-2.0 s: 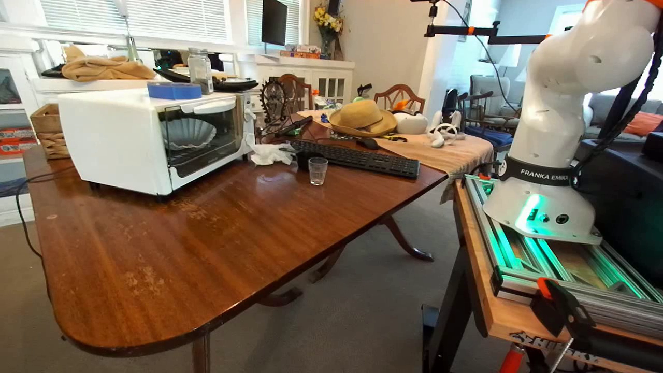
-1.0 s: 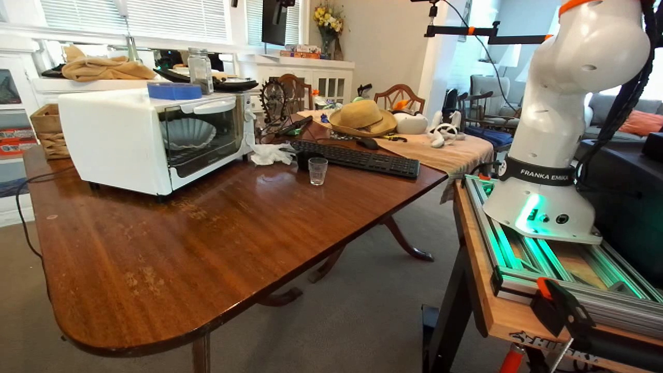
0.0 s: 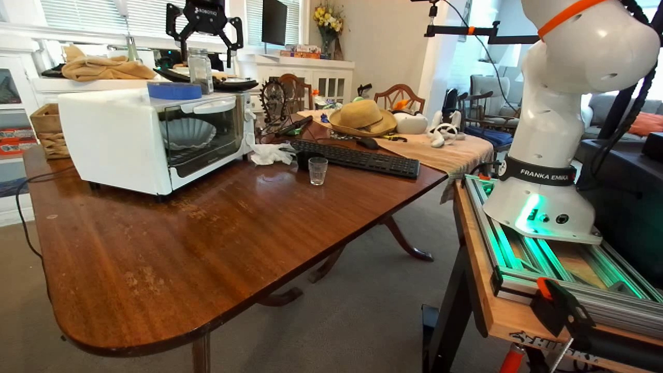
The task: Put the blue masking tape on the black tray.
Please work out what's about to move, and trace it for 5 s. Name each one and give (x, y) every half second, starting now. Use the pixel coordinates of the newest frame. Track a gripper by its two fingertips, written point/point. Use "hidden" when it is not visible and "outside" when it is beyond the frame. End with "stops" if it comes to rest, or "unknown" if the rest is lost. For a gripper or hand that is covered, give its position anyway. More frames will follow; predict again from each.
blue masking tape roll: (174, 91) (174, 91) (177, 91) (178, 88) (163, 70) (151, 33) (164, 0) (195, 1) (226, 2) (231, 13) (229, 25)
gripper: (228, 68)/(188, 62) (224, 81)/(189, 76) (213, 91)/(197, 89) (208, 91)/(200, 90) (194, 75)/(186, 73) (177, 37)/(167, 34) outside outside (244, 6)/(238, 3) (247, 12)/(241, 9) (250, 31)/(244, 28)

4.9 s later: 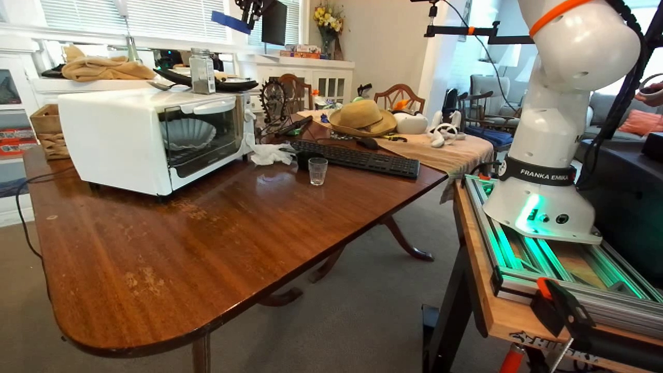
blue masking tape roll: (231, 23) (223, 30) (214, 45) (214, 55) (214, 66) (215, 75) stops
gripper: (251, 28)/(245, 26) (244, 35)/(238, 33) (237, 49)/(230, 47) (233, 60)/(227, 59) (234, 71)/(228, 70) (237, 76)/(231, 75) (245, 72)/(224, 69) (249, 41)/(221, 34) (263, 39)/(241, 34) (267, 39)/(247, 39) (274, 37)/(255, 34)

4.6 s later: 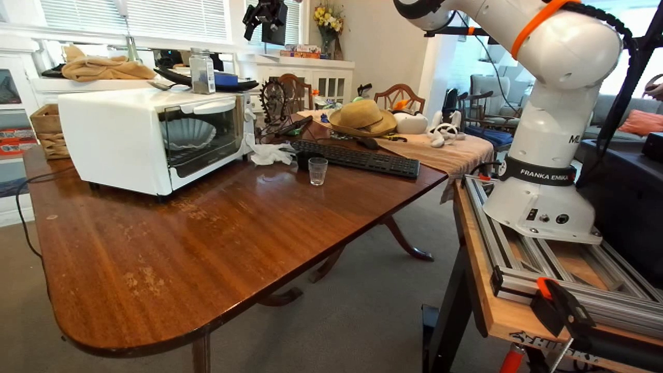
gripper: (268, 40)/(249, 40) (273, 36)/(254, 32) (273, 36)/(255, 30) (264, 37)/(244, 32) (257, 39)/(234, 35) (265, 40)/(241, 36) (256, 38)/(232, 33) (222, 21)/(196, 17) (221, 11)/(190, 11) (231, 4)/(193, 1) outside

